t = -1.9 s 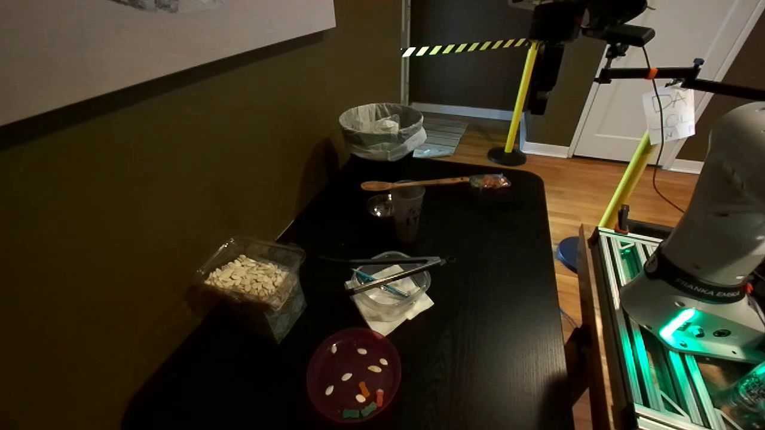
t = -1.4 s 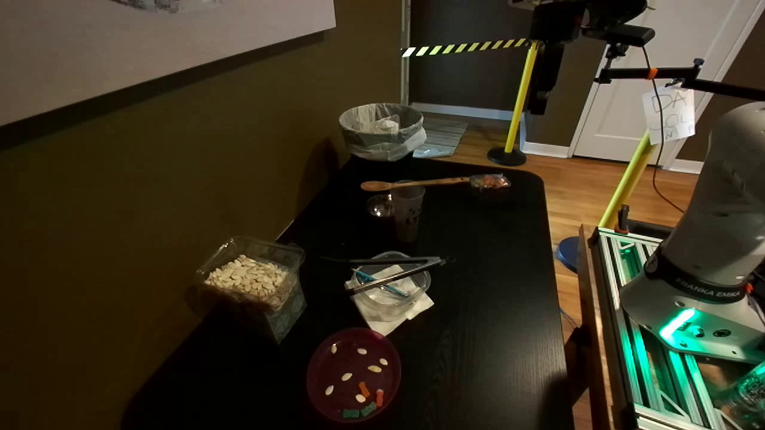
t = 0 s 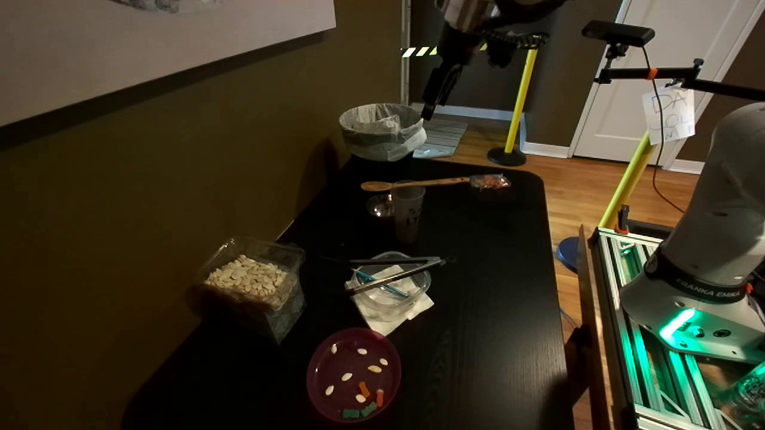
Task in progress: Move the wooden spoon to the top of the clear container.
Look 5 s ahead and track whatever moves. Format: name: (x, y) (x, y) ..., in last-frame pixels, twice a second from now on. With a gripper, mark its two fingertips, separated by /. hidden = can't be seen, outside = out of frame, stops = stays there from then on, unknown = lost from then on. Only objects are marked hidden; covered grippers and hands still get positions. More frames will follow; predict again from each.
gripper: (440, 104)/(426, 118) (430, 109)/(416, 121) (412, 99)/(404, 122) (411, 107)/(406, 131) (413, 163)/(418, 183) (414, 161)/(423, 176) (398, 161)/(402, 180) (403, 167)/(405, 187) (403, 171)/(404, 191) stops

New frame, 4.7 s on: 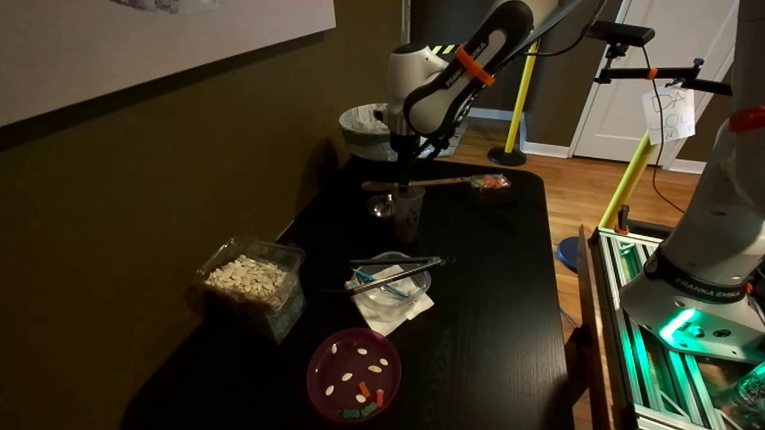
wooden spoon: (414, 183) (414, 183) (414, 179) (414, 179) (414, 176) (411, 175) (400, 183) (389, 192) (388, 190) (358, 187) (281, 204)
gripper: (404, 175)/(403, 190) (404, 179)/(403, 191) (403, 183)/(403, 186) (402, 183)/(402, 186) (402, 180)/(402, 184) (402, 175)/(401, 178) (396, 168)/(398, 172) (379, 197)/(382, 201) (379, 195)/(383, 199) (350, 190)/(355, 195) (277, 207)/(284, 210)

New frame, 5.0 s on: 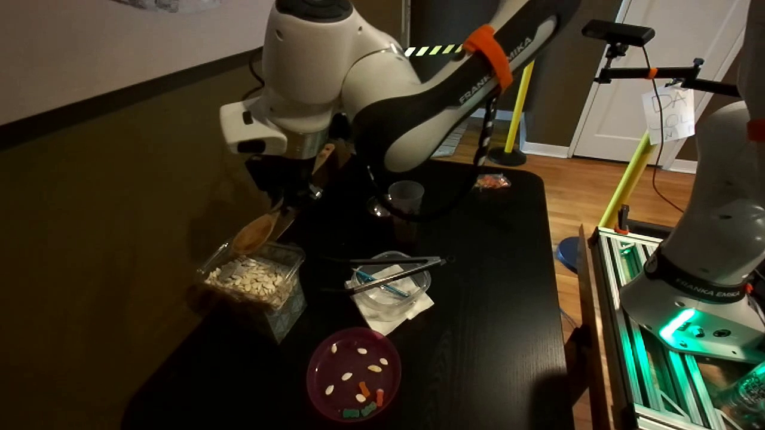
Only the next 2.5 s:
wooden spoon: (281, 204) (260, 233) (251, 253) (251, 263) stops
gripper: (277, 207)/(284, 210) (253, 233)/(260, 236) (246, 252)/(253, 255) (252, 260)/(259, 263) (240, 254)/(262, 262) (192, 186)/(240, 209)

